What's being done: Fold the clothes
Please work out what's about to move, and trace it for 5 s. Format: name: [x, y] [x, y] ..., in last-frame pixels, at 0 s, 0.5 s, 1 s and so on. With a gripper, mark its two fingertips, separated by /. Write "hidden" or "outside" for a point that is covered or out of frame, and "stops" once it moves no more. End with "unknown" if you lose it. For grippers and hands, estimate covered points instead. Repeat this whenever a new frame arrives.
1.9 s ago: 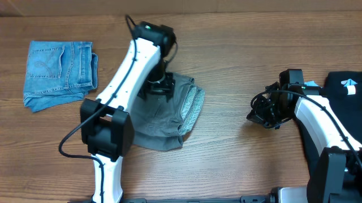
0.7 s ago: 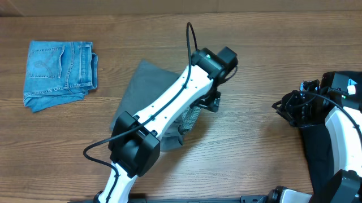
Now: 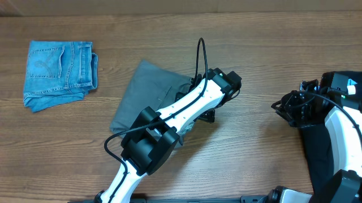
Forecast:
grey shorts: [156, 107] [156, 107] [156, 107] [151, 106] [143, 104] [145, 102] [148, 101] [144, 103] [140, 105] [139, 106] [162, 109]
robot's left gripper: [173, 109]/[197, 116] [177, 112]/[188, 116] [176, 103]/[176, 104] [118, 77]/[118, 77] [96, 78]/[96, 78] [82, 77]/[83, 77] [89, 80]/[90, 80] [89, 83]/[91, 83] [68, 86]/[72, 85] [50, 102]/[59, 99] [64, 106]/[72, 102]
robot's right gripper: [272, 106]/[276, 111] [272, 106]/[276, 111] [272, 106]/[276, 111] [234, 104]/[238, 105] [178, 106]/[179, 106] [189, 116]/[189, 116] [209, 104]/[209, 104] [189, 104]/[189, 104] [195, 118]/[195, 118] [197, 120]/[197, 120] [231, 117]/[231, 117]

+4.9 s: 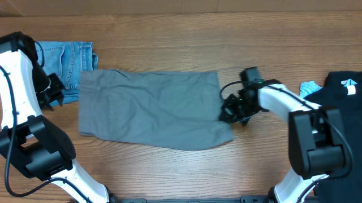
grey shorts: [154, 109] [194, 109] [196, 110] [196, 110] [196, 111] [183, 115] [138, 112] [153, 120] stops
robot's left gripper: [55, 109]/[62, 105] [93, 112]/[101, 109] [115, 120]/[129, 112] [107, 112]/[126, 103] [130, 115]/[138, 111] [117, 121]/[118, 121] [110, 84]/[110, 84] [161, 103]/[163, 103] [157, 116]/[175, 112] [141, 94]/[141, 94] [126, 106]/[126, 106]
robot's right gripper: [221, 119]/[221, 119] [257, 114]/[258, 115] [261, 102]/[267, 108] [261, 102]/[267, 109] [260, 101]/[266, 108] [260, 101]/[265, 107] [259, 101]/[264, 107] [259, 100]/[264, 107] [259, 101]/[264, 107] [217, 100]/[220, 101] [159, 132]/[161, 131]

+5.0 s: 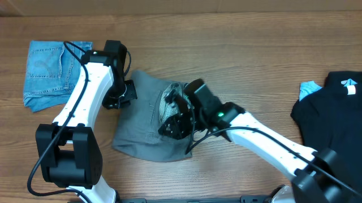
grey shorts: [154, 118] [165, 121] [165, 121] [176, 121] [179, 121] [180, 122] [180, 122] [180, 122] [196, 109] [196, 109] [200, 109]
robot's left gripper: [126, 106]/[126, 106] [134, 108]/[135, 107] [137, 110]/[140, 110] [131, 119]/[133, 118] [131, 116]/[149, 110] [144, 108]/[147, 107] [142, 103]/[149, 101] [141, 103]/[149, 101] [141, 104]/[149, 102] [141, 99]/[150, 97] [141, 99]/[151, 97]
robot's right gripper: [159, 132]/[161, 131] [195, 121]/[196, 122] [174, 102]/[175, 102] [199, 116]/[199, 116] [204, 112]/[205, 112] [205, 143]/[206, 143] [232, 121]/[235, 126] [208, 143]/[219, 148] [232, 108]/[236, 110] [220, 103]/[233, 109] [232, 113]/[232, 113]

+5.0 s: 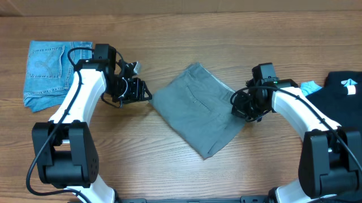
grey shorts: [200, 109] [199, 109] [213, 115] [215, 116] [215, 116] [215, 117] [214, 117] [214, 117] [214, 117] [213, 116] [198, 114]
robot's left gripper: [141, 99]/[151, 97] [149, 92]/[161, 94] [150, 101]/[161, 101] [164, 92]/[178, 94] [188, 94]/[188, 94] [194, 109]/[194, 109] [185, 106]/[185, 106] [161, 82]/[181, 82] [178, 95]/[190, 93] [197, 105]/[200, 105] [175, 98]/[176, 98]
robot's right gripper: [232, 113]/[232, 113] [225, 117]/[225, 117] [242, 131]/[242, 131] [246, 112]/[246, 112] [222, 129]/[222, 129] [220, 128]/[221, 128] [220, 128]/[221, 128] [220, 129]/[221, 129] [220, 129]/[221, 129] [220, 129]/[221, 129] [227, 122]/[228, 122]

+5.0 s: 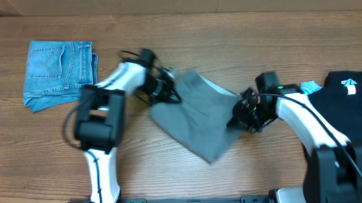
grey shorts: [198, 114] [106, 61] [68, 54] [67, 56] [68, 58] stops
robot's left gripper: [175, 98]/[176, 98] [93, 49]/[94, 49] [45, 51]/[47, 51] [16, 54]/[38, 46] [37, 55]/[37, 55] [56, 77]/[58, 75] [84, 54]/[105, 57] [91, 107]/[130, 113] [96, 101]/[134, 108] stops
robot's right gripper: [227, 122]/[228, 122] [229, 112]/[230, 112] [230, 113]/[230, 114] [229, 113]/[230, 114] [229, 111]/[230, 111] [229, 112]/[230, 112] [241, 83]/[245, 84] [239, 91]/[264, 86] [234, 85]/[258, 83] [232, 87]/[255, 83] [237, 90]/[262, 78]

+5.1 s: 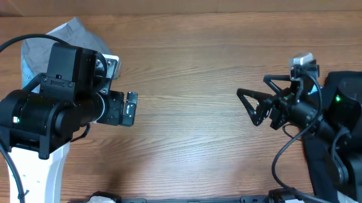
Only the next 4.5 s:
robot's right gripper: [239, 92]/[264, 78] [238, 99]/[262, 86] [236, 105]/[258, 91] [236, 102]/[259, 83] [254, 108]/[287, 87] [259, 127]/[294, 108] [251, 133]/[282, 121] [244, 130]/[272, 119] stops

